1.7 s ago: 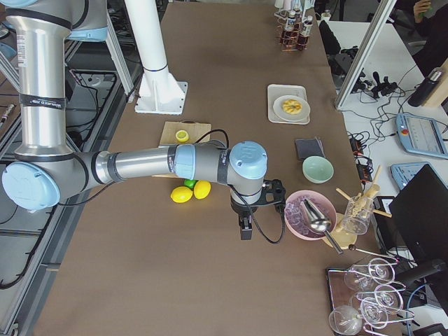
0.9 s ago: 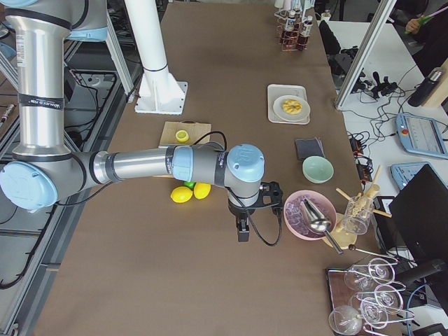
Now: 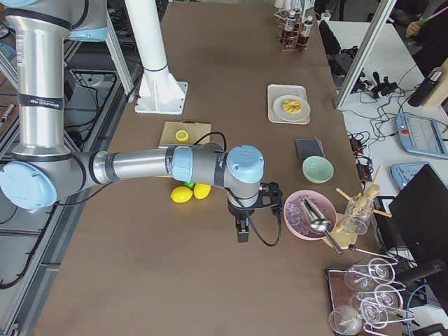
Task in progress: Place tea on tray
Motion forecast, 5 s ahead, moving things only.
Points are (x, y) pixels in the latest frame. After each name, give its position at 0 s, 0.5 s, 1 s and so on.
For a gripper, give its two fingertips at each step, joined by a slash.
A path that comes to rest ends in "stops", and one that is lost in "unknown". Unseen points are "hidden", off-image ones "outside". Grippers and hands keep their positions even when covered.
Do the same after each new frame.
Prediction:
robot's left gripper: outside outside outside outside/(268, 3) (276, 1)/(275, 8) (282, 6)/(283, 14) (287, 13)/(288, 21) (289, 14)/(289, 22) (290, 10)/(290, 18) (290, 10)/(290, 18) (291, 14)/(291, 17)

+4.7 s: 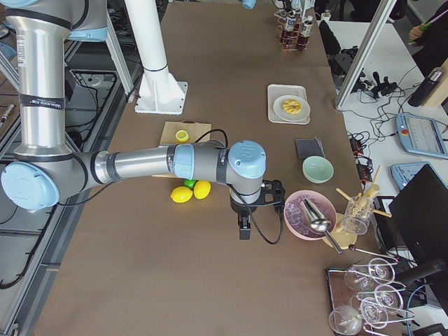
dark tea bottle with white cap: (288, 29) (288, 23) (288, 17) (288, 11) (286, 7) (284, 3) (276, 17) (267, 36) (258, 56) (253, 66) (248, 80)
robot's left gripper: (291, 13)/(291, 17) (291, 14)/(291, 17) (292, 10)/(292, 13) outside outside outside outside (272, 16)/(273, 18) (261, 35)/(262, 38) (253, 50)/(254, 53) (248, 63)/(249, 66)

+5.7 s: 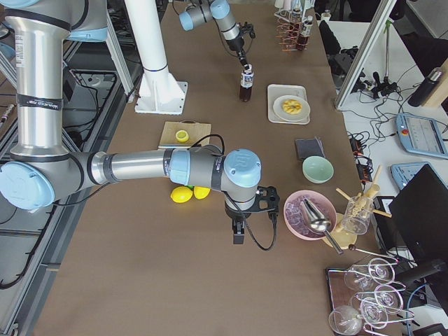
robot's left gripper: (246, 66)/(247, 70) (245, 67)/(246, 71) (245, 67)/(246, 71) (245, 59)/(246, 69) (255, 44)/(254, 54) (262, 28)/(259, 38) (264, 21)/(261, 30) (267, 9)/(265, 19) outside/(266, 3) outside/(264, 3) outside/(262, 1)
robot's right gripper: (237, 212)/(238, 239) (236, 213)/(237, 239) (236, 214)/(236, 240) (238, 211)/(238, 238) (242, 206)/(242, 232) (254, 186)/(254, 211) (263, 151)/(261, 174) (264, 125)/(261, 145) (265, 103)/(262, 121) (259, 83)/(256, 99) (245, 64)/(241, 77)

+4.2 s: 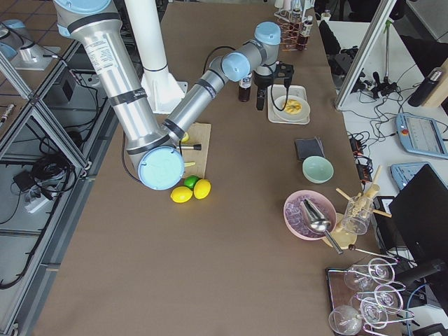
dark tea bottle with white cap: (245, 84) (245, 84) (245, 84) (245, 84) (245, 84) (245, 84) (245, 84) (246, 84) (249, 83) (261, 76) (275, 68)
robot's left gripper: outside/(266, 2) outside/(263, 2) outside outside outside outside outside outside outside outside outside
robot's right gripper: (264, 96)/(261, 113) (255, 76)/(251, 91) (242, 60)/(237, 73) (240, 58)/(235, 69) (246, 51)/(242, 61) (249, 57)/(247, 67) (248, 62)/(247, 72) (246, 64)/(246, 73) (249, 67)/(249, 71) (260, 58)/(260, 61) (277, 50)/(276, 54)

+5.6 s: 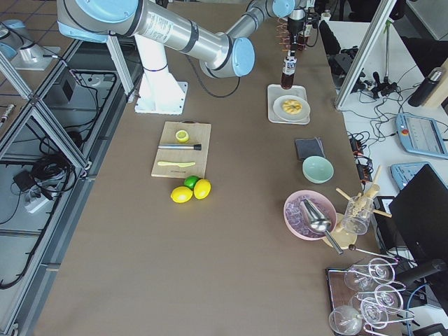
robot's right gripper: (291, 52)/(291, 55) (292, 58)/(293, 61) (292, 60)/(292, 63) (292, 60)/(293, 64) (293, 56)/(294, 65) (294, 46)/(296, 56) (288, 33)/(289, 41) (285, 54)/(290, 61) (282, 104)/(291, 117) (262, 155)/(268, 174) (244, 188)/(248, 210)

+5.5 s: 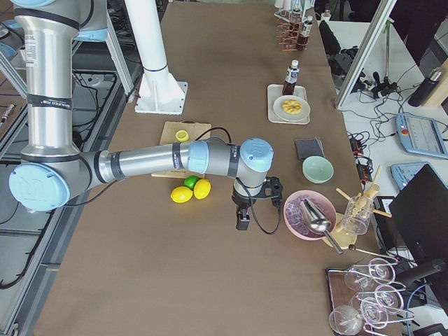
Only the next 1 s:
robot's right gripper: (239, 201)/(241, 225) (236, 209)/(237, 233) (236, 210)/(236, 234)

